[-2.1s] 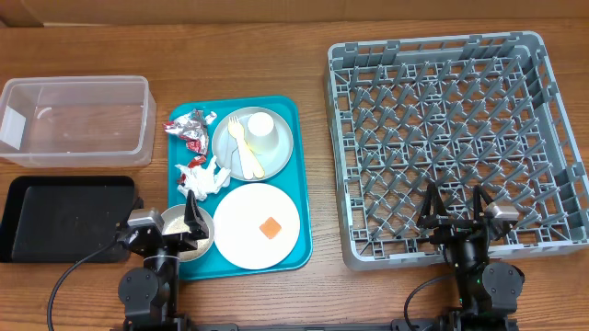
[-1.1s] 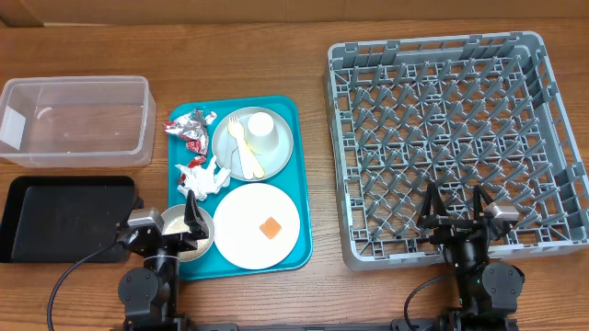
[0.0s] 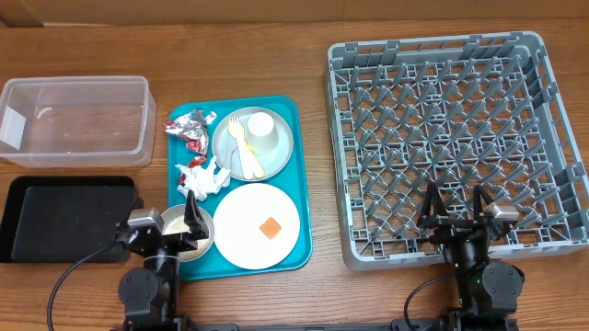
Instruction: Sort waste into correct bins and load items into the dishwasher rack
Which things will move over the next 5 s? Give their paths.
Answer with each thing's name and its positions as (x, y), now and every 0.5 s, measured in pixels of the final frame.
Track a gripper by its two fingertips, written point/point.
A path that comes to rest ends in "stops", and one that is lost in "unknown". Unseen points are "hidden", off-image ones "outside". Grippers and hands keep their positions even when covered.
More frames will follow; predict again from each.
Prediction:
robot's left gripper: (142, 199)/(190, 192) (142, 199)/(190, 192) (142, 199)/(190, 192) (170, 194)/(202, 189) (162, 189)/(207, 197) (151, 191)/(203, 193) (167, 214)/(214, 209) (177, 207)/(217, 193) (182, 199)/(214, 174) (191, 203)/(214, 169) (206, 236)/(246, 217)

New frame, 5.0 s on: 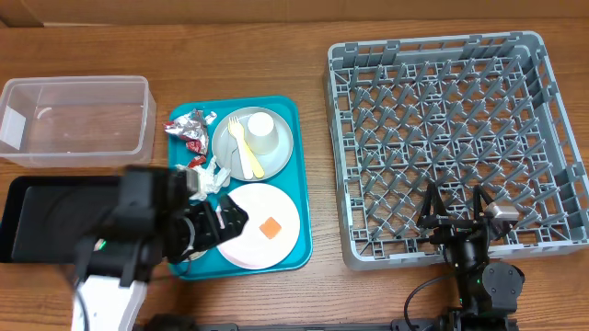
grey bowl: (186, 233) (186, 233) (186, 233) (186, 233) (186, 233) (186, 233) (183, 240) (180, 241) (163, 216) (111, 211) (75, 209)
white rice: (188, 237) (188, 237) (188, 237) (188, 237) (188, 237) (188, 237) (185, 246) (182, 247) (166, 221) (114, 214) (77, 210)
robot's left gripper: (206, 236)/(246, 217) (188, 247)/(234, 231) (197, 238)/(227, 228) (196, 244)/(228, 233) (204, 234)/(226, 227) (205, 233)/(216, 230) (208, 234)/(209, 234) (207, 235)/(208, 235) (201, 204)/(201, 204) (127, 190)/(128, 189) (91, 179)/(91, 179)

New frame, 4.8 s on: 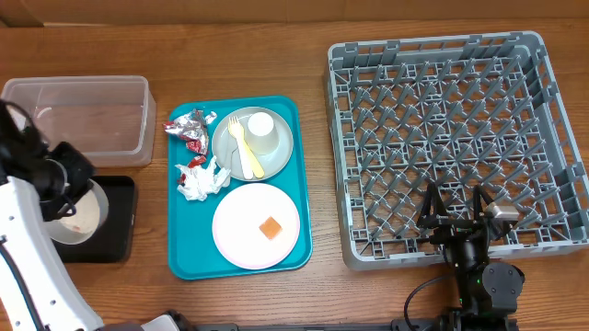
grey bowl: (75, 212) (74, 203) (81, 199) (101, 196) (101, 192) (92, 195) (81, 196) (70, 191) (61, 187) (57, 187) (53, 187)
white rice: (78, 213) (76, 205) (80, 202) (100, 201) (100, 198) (92, 203) (85, 210) (84, 218) (84, 224) stops
robot's left gripper: (92, 184)/(92, 184) (91, 168)/(92, 168) (81, 178)/(81, 177) (105, 181)/(105, 181) (102, 177)/(102, 177) (78, 184)/(78, 184) (76, 192)/(76, 191) (65, 189)/(65, 188) (52, 189)/(52, 189) (48, 190)/(48, 190) (47, 189)/(47, 189)

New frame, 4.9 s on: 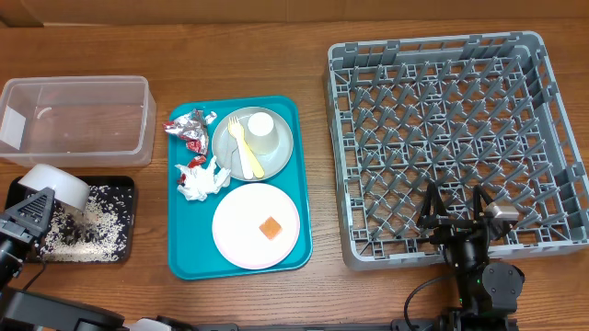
grey bowl: (53, 188) (49, 185) (45, 183) (44, 183) (40, 177) (46, 179) (63, 174) (118, 206) (171, 240) (176, 242) (180, 241)
robot's left gripper: (48, 190)/(48, 190) (39, 185)/(39, 185) (39, 187)/(39, 186) (38, 187)/(38, 187) (35, 184)/(35, 184) (37, 185)/(37, 184) (54, 168)/(55, 168) (145, 201)/(146, 201) (188, 225)/(188, 224) (197, 229)/(197, 229) (204, 229)/(204, 229)

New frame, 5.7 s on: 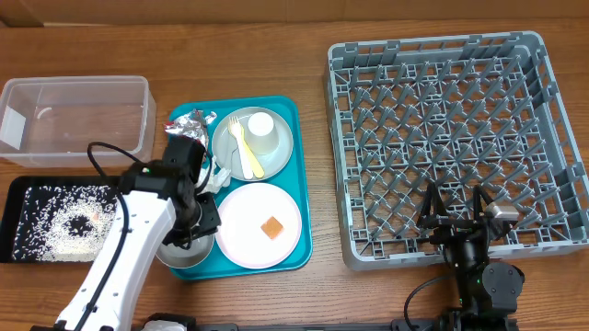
robot's left gripper: (194, 236)/(208, 230) (184, 203)/(218, 192) (225, 211)/(262, 209) (220, 203)/(270, 203) (188, 223)/(232, 217) (160, 217)/(211, 199) (92, 224)/(132, 182) (95, 222)/(135, 180) (101, 222)/(140, 179) (103, 225)/(142, 182) (87, 229)/(127, 187)
robot's right gripper: (431, 184)/(475, 186) (431, 184)/(475, 186) (430, 184)/(475, 186) (430, 184)/(475, 186) (430, 184)/(475, 186) (431, 184)/(475, 186) (426, 183)/(464, 179) (424, 208)/(450, 177) (449, 173)/(473, 136) (291, 133)/(309, 106) (217, 195)/(244, 170)

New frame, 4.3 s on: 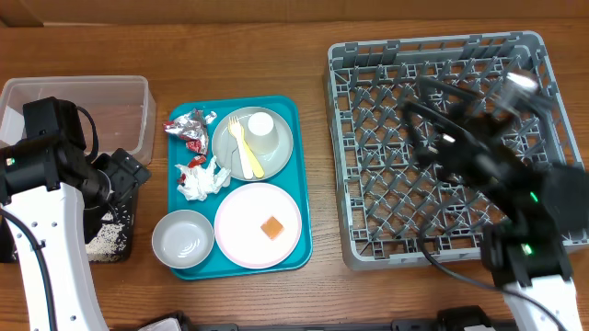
grey bowl: (183, 239) (183, 239) (183, 239) (183, 239) (183, 239) (183, 239) (182, 240) (179, 246) (197, 208) (249, 155) (429, 63)
robot's left gripper: (103, 224)/(142, 182) (99, 226)/(138, 183) (73, 240)/(107, 192) stops
robot's right gripper: (401, 103)/(416, 80) (238, 172)/(256, 143) (199, 218)/(233, 194) (196, 245)/(232, 222) (192, 251)/(225, 229) (195, 247)/(218, 232) (203, 246)/(215, 238) (208, 242)/(212, 239) (213, 227)/(214, 227) (276, 142)/(276, 142) (478, 76)/(478, 76)

